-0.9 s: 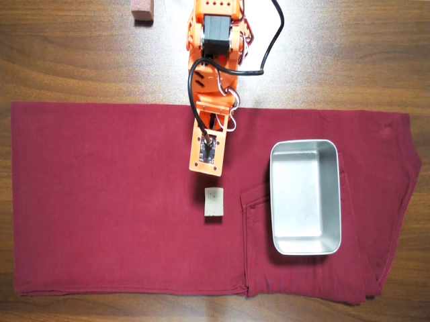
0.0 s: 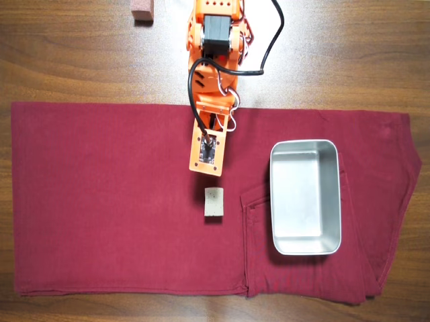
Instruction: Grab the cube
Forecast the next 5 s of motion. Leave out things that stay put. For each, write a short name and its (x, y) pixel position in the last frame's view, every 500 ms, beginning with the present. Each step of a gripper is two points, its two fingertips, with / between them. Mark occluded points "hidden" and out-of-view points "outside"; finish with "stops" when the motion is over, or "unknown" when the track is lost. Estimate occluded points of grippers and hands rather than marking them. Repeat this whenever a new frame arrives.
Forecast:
beige sponge cube: (214, 201) (214, 201) (214, 201) hidden hidden hidden hidden hidden hidden (288, 198) (288, 198)
orange robot gripper: (208, 157)/(212, 158) (208, 156)/(213, 157) (190, 188)/(232, 193) (219, 195)/(254, 198) (248, 203)/(276, 204) (275, 209)/(299, 207) (293, 205)/(321, 203) (269, 194)/(290, 192) (234, 181)/(247, 180) (208, 169)/(214, 169) (210, 163)/(215, 163)

